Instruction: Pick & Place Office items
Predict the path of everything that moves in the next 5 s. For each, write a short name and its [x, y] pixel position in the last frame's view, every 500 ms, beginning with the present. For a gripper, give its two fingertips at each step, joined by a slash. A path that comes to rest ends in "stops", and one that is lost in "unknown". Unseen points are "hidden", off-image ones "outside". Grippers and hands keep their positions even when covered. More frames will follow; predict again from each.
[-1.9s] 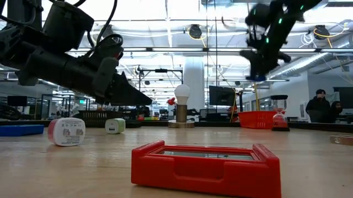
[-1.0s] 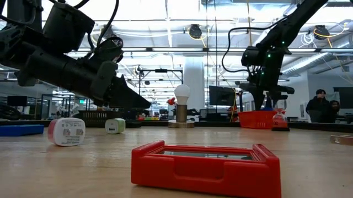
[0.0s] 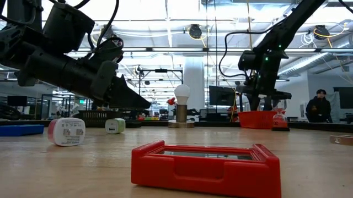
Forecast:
robot's left gripper: [149, 105]/[150, 105] [149, 106]/[149, 105] [148, 106]/[149, 105] [148, 106]/[149, 106] [148, 107]/[149, 106] [148, 108]/[149, 107] [152, 86]/[153, 85] [157, 89]/[158, 88] [161, 76]/[161, 76] [151, 87]/[151, 87] [153, 86]/[153, 86]
robot's right gripper: [254, 114]/[264, 115] [252, 107]/[257, 107] [258, 113]/[258, 113] [254, 114]/[254, 114] [250, 111]/[251, 111] [239, 91]/[240, 91] [236, 57]/[236, 57] [235, 52]/[235, 52] [240, 46]/[240, 47] [226, 44]/[226, 44] [237, 52]/[237, 52]

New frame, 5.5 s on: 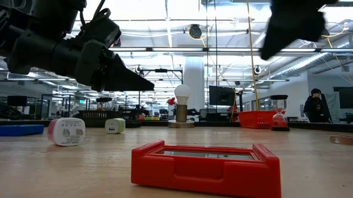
robot's right gripper: [268, 62]/[268, 62] outside outside outside outside outside outside outside outside outside outside

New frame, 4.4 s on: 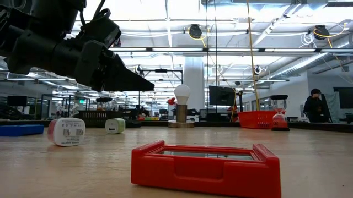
robot's left gripper: [153, 86]/[153, 86] [153, 86]/[153, 86] [153, 86]/[153, 86] [153, 86]/[153, 86] [153, 86]/[153, 86] [153, 86]/[153, 86] [153, 86]/[153, 86] [153, 86]/[153, 86] [153, 86]/[153, 86] [156, 80]/[156, 79] [135, 46]/[134, 46]
robot's right gripper: outside outside outside outside [291, 106]/[291, 106] [237, 75]/[237, 75] [237, 61]/[237, 61] [226, 51]/[226, 52] [219, 57]/[219, 57] stops

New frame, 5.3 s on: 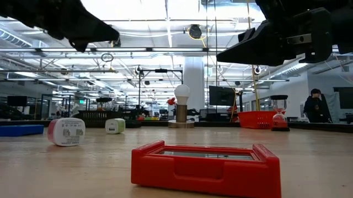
robot's left gripper: [119, 34]/[119, 34] [115, 39]/[115, 38] [99, 23]/[98, 22] [68, 37]/[66, 24] [27, 76]/[33, 67] [9, 95]/[18, 90] outside/[8, 120] outside/[4, 124] [5, 120]/[14, 123] [11, 116]/[23, 122] [3, 128]/[12, 135]

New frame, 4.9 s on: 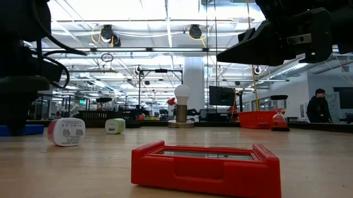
small blue box: [20, 130] [32, 123] [79, 100] [149, 87] [188, 110] [207, 130] stops
robot's left gripper: [2, 128]/[13, 135] [5, 129]/[6, 133] [74, 103]/[75, 104] [153, 90]/[155, 87] [189, 118]/[192, 120] [180, 120]/[181, 127] [164, 91]/[164, 91] [134, 72]/[133, 72] [128, 80]/[128, 80] stops
robot's right gripper: [218, 58]/[218, 58] [218, 58]/[218, 58] [218, 58]/[218, 58] [218, 57]/[218, 58] [218, 57]/[217, 57] [218, 57]/[218, 57] [214, 42]/[213, 42] [199, 71]/[199, 71] [201, 86]/[204, 87] [204, 118]/[207, 115] [203, 133]/[205, 130]

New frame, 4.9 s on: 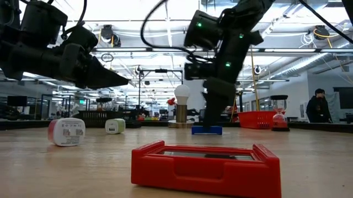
small blue box: [207, 130] [212, 130] [232, 84] [254, 96] [264, 106] hidden hidden hidden hidden hidden hidden
robot's left gripper: [128, 81]/[128, 80] [128, 81]/[128, 81] [128, 83]/[128, 82] [128, 83]/[128, 83] [128, 84]/[128, 83] [128, 84]/[128, 83] [128, 84]/[128, 83] [128, 84]/[128, 83] [139, 82]/[139, 82] [138, 78]/[138, 78] [133, 73]/[132, 72]
robot's right gripper: [205, 130]/[206, 126] [206, 134]/[207, 133] [223, 86]/[227, 86] [245, 94]/[252, 94] [257, 105]/[263, 105] [262, 111]/[270, 111] [259, 111]/[269, 111] [258, 91]/[264, 91] [236, 41]/[237, 41] [223, 27]/[223, 27] [219, 20]/[219, 21]

